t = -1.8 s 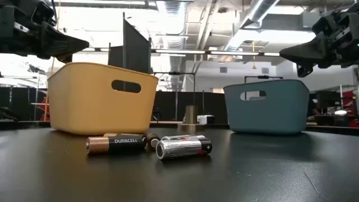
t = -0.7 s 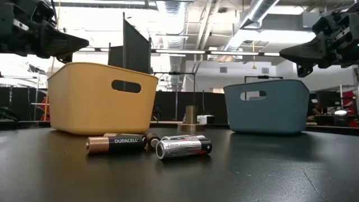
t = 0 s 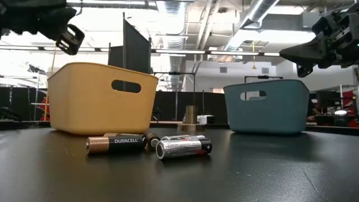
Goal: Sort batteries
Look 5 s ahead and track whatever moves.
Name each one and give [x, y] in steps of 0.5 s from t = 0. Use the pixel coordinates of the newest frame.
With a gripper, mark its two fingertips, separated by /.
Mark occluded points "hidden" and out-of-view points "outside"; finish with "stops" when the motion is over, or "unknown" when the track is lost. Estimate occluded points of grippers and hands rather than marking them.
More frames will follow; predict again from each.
black and copper Duracell battery: [116, 144] [116, 144] [116, 144] [116, 144] [117, 144] [120, 144] [120, 144] [120, 144] [119, 144] [122, 127] [131, 85]
left gripper: [76, 11]/[73, 13] [109, 45]/[110, 43] [118, 92]/[121, 88] [108, 125]/[111, 121] [111, 138]/[114, 133] [112, 152]/[115, 147] [111, 152]/[115, 147] [111, 151]/[115, 147] [110, 151]/[114, 147] [113, 134]/[117, 130] [122, 91]/[126, 88]

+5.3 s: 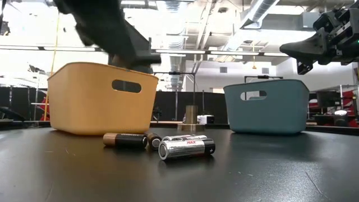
black and copper Duracell battery: [136, 60] [120, 34] hidden hidden hidden hidden hidden hidden hidden hidden hidden
black and copper Duracell battery: [125, 140] [125, 140] [125, 140] [125, 140] [125, 140] [123, 140] [124, 141] [122, 141] [123, 140] [127, 105] [131, 43]
left gripper: [128, 65]/[131, 62] [116, 38]/[119, 36] [103, 57]/[107, 56] [137, 33]/[140, 31] [149, 75]/[151, 72] [123, 139]/[135, 136] [114, 146]/[126, 142] [113, 148]/[121, 145] [115, 148]/[122, 144] [118, 110]/[126, 108] [125, 46]/[130, 44]

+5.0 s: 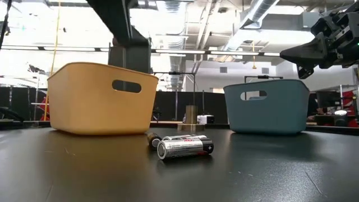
black and copper Duracell battery: [131, 43] [117, 26] hidden hidden hidden hidden hidden hidden hidden hidden hidden
left gripper: [125, 46]/[130, 44] [112, 30]/[116, 29] [107, 60]/[111, 59] [102, 90]/[106, 89] [101, 107]/[105, 105] [100, 111]/[107, 110] [110, 88]/[117, 86] [126, 62]/[132, 58] [135, 78]/[148, 75] [144, 95]/[164, 92] [145, 116]/[167, 112]

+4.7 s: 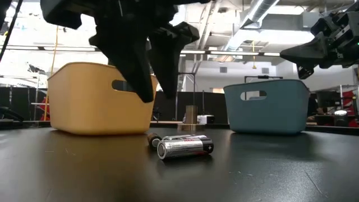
black and copper Duracell battery: [154, 141] [153, 141] [151, 141] [146, 141] [144, 136] [145, 128] [160, 91] [160, 45] [126, 45] hidden hidden
left gripper: [148, 102]/[171, 98] [144, 126]/[165, 121] [141, 151]/[160, 143] [140, 149]/[155, 145] [141, 143]/[153, 140] [142, 134]/[153, 131] [158, 97]/[167, 95] [159, 49]/[165, 46] [123, 61]/[128, 59] [114, 94]/[120, 92] [113, 87]/[119, 84]
right gripper: [280, 54]/[282, 56] [280, 54]/[282, 56] [280, 54]/[282, 56] [280, 54]/[282, 56] [280, 54]/[282, 56] [280, 54]/[282, 56] [280, 54]/[282, 56] [280, 54]/[282, 56] [280, 54]/[282, 56] [280, 54]/[282, 56] [276, 44]/[278, 44]

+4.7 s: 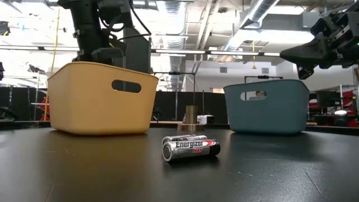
left gripper: [110, 107]/[117, 105] [116, 75]/[121, 70] [121, 42]/[126, 36] [125, 15]/[128, 7] [121, 7]/[123, 4] [116, 2]/[118, 0] [113, 1]/[116, 0] stops
right gripper: [280, 54]/[282, 56] [274, 37]/[275, 37] [268, 19]/[267, 18] [257, 6]/[254, 5] [224, 18]/[216, 21] [196, 66]/[173, 74] [206, 140]/[181, 128] [212, 159]/[189, 139] [213, 166]/[190, 147] [210, 164]/[191, 150] [207, 163]/[193, 153]

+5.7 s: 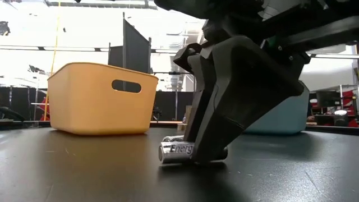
silver Energizer battery: [193, 152] [187, 125] hidden hidden [255, 61] hidden hidden hidden hidden hidden hidden
left gripper: [113, 1]/[116, 0] outside outside outside outside [114, 5]/[117, 2] [116, 9]/[119, 6] [125, 20]/[128, 16] [130, 25]/[133, 22] stops
right gripper: [199, 162]/[188, 151] [195, 135]/[183, 127] [199, 29]/[193, 25] [226, 33]/[221, 30] [256, 63]/[253, 61] [259, 85]/[254, 83] [244, 55]/[239, 53] [245, 31]/[230, 35] [253, 52]/[218, 57] [243, 93]/[204, 91] [227, 135]/[193, 125]

